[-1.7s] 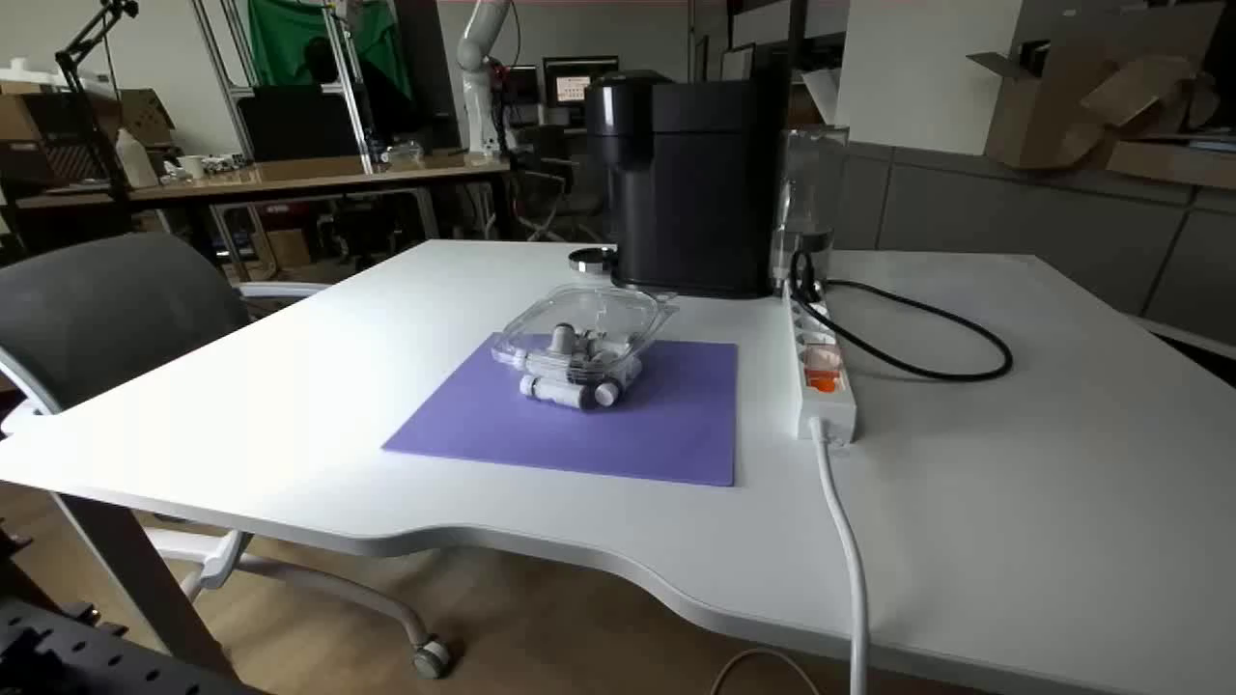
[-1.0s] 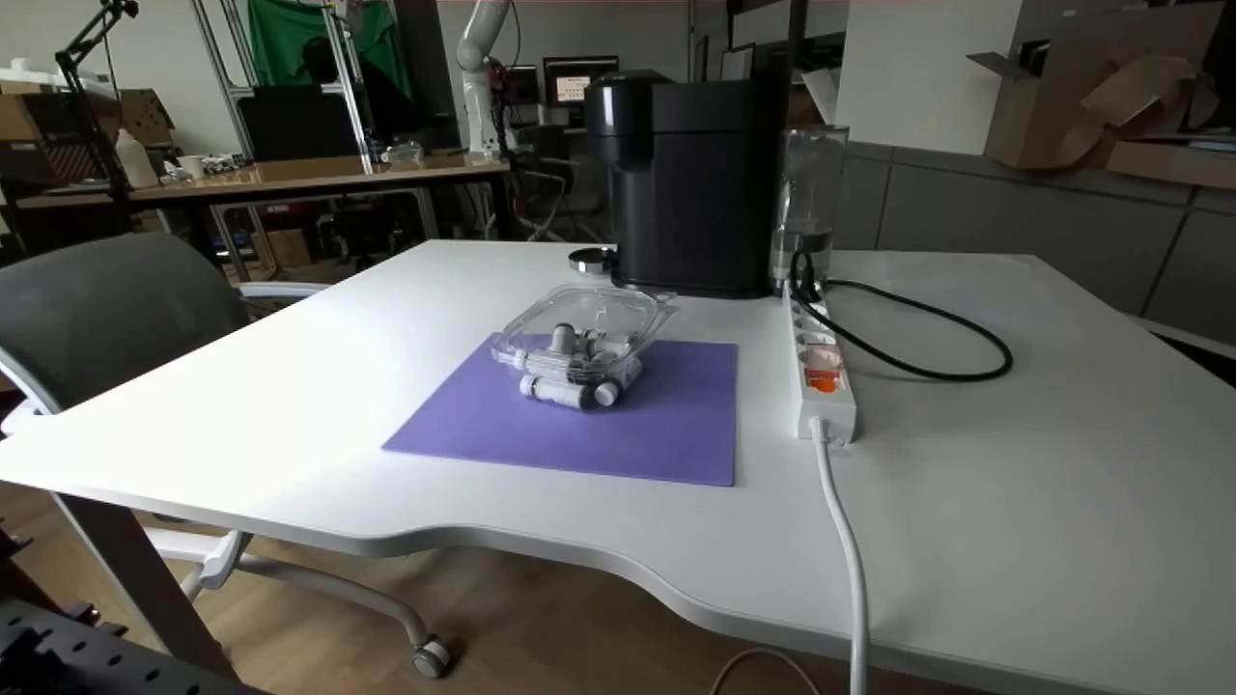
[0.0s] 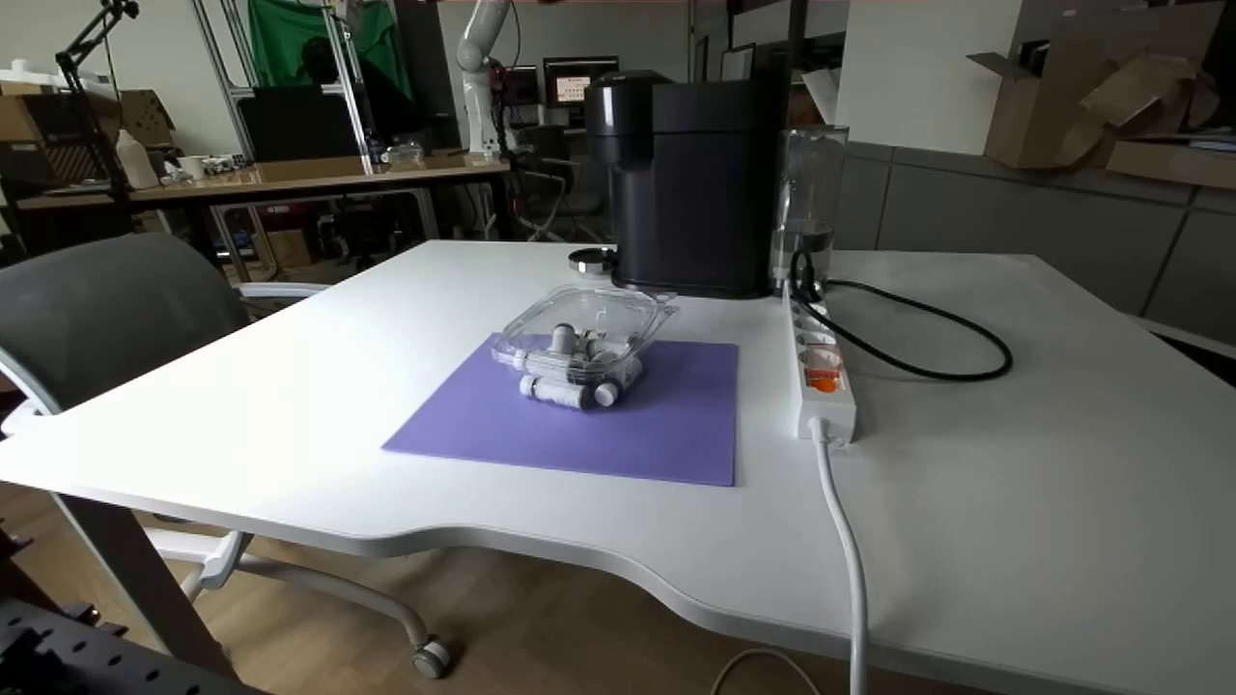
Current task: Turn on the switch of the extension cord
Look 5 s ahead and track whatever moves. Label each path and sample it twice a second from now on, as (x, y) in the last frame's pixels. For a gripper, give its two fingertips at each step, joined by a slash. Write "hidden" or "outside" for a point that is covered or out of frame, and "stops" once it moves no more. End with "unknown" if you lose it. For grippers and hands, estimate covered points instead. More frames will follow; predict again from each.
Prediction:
gripper: outside (660, 98)/(562, 81) (712, 118)/(685, 116) (746, 124)/(745, 124) (760, 162)/(759, 162) (859, 224)/(858, 224) (866, 264)/(864, 264) (832, 285)/(832, 285) (826, 277)/(825, 277) (821, 295)/(820, 295) (821, 301)/(820, 301)

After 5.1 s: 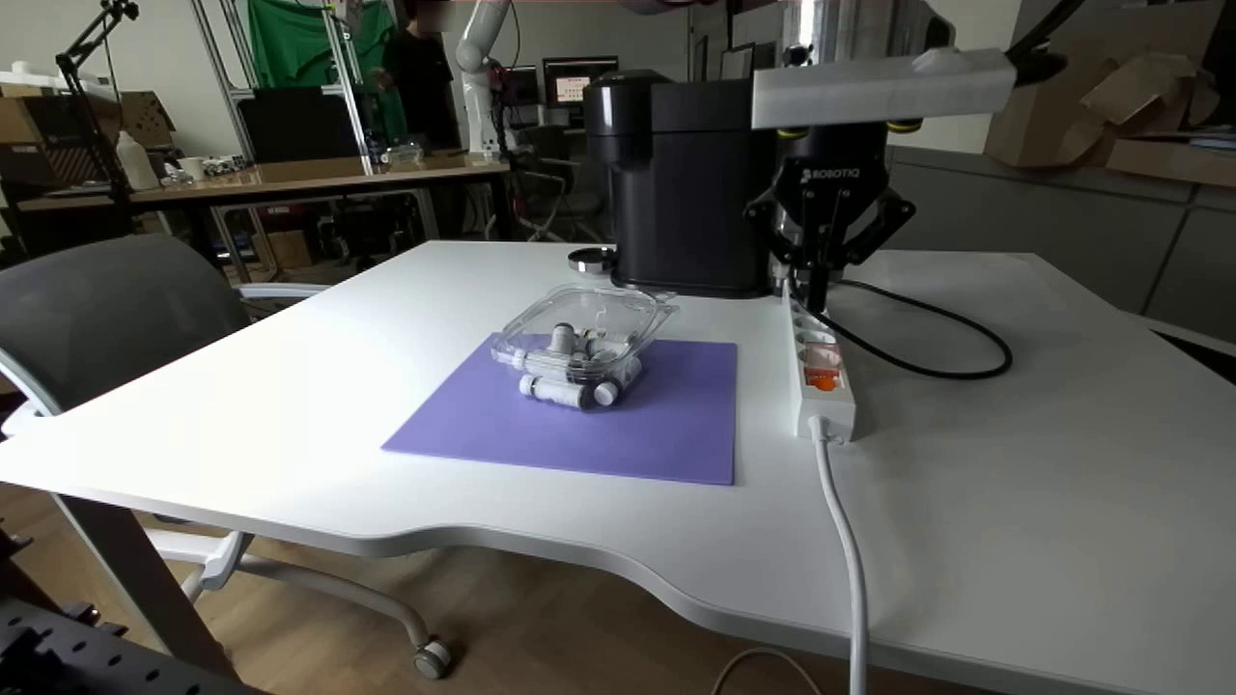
gripper: (820, 306)/(819, 306) (818, 344)/(817, 344) (828, 376)/(827, 376) (833, 366)/(832, 366) (825, 366)/(825, 366) (828, 373)/(827, 373) (834, 378)/(833, 378) (834, 378)/(833, 378) (818, 376)/(817, 376) (812, 373)/(812, 373) (869, 315)/(854, 314)

